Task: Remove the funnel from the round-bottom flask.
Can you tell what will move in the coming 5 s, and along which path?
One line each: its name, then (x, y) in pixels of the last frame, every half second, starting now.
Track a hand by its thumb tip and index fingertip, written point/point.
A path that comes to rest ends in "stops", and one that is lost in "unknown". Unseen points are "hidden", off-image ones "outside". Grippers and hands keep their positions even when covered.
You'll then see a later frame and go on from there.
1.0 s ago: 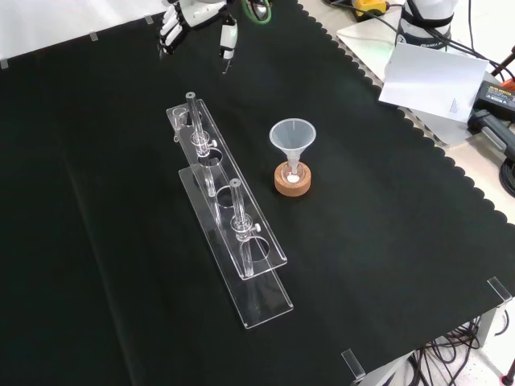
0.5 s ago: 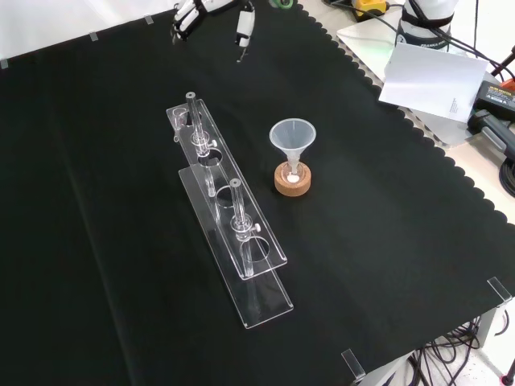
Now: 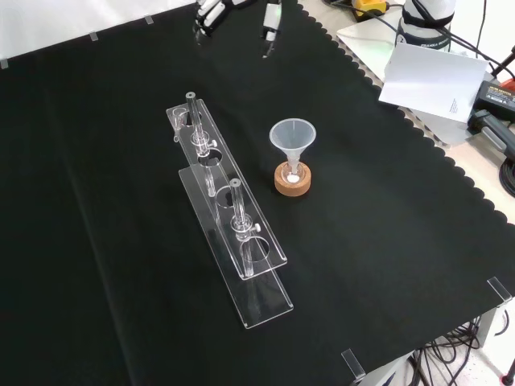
white robot hand: (265, 56)/(200, 43) (291, 58)/(222, 52) (307, 70)/(236, 68) (320, 83)/(246, 86) (331, 97)/(256, 104) (334, 111)/(262, 121) (337, 124)/(267, 139) (337, 133)/(265, 149) (335, 138)/(261, 152) (330, 140)/(257, 153) (329, 144)/(258, 156)

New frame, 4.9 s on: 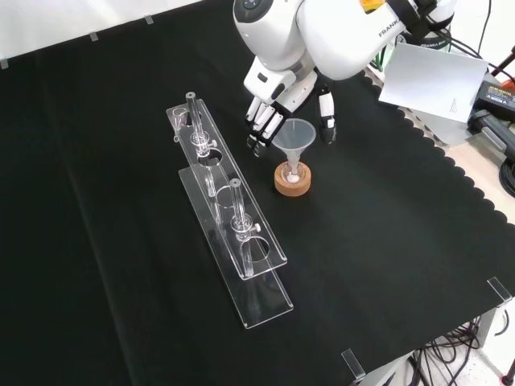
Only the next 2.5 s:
translucent plastic funnel: (293, 141) (293, 141) (293, 136) (292, 121) (291, 106) (291, 97)
white robot hand: (329, 143)/(257, 156) (327, 146)/(262, 158) (323, 146)/(262, 151) (323, 134)/(260, 135) (322, 121)/(257, 119) (321, 113)/(255, 109)

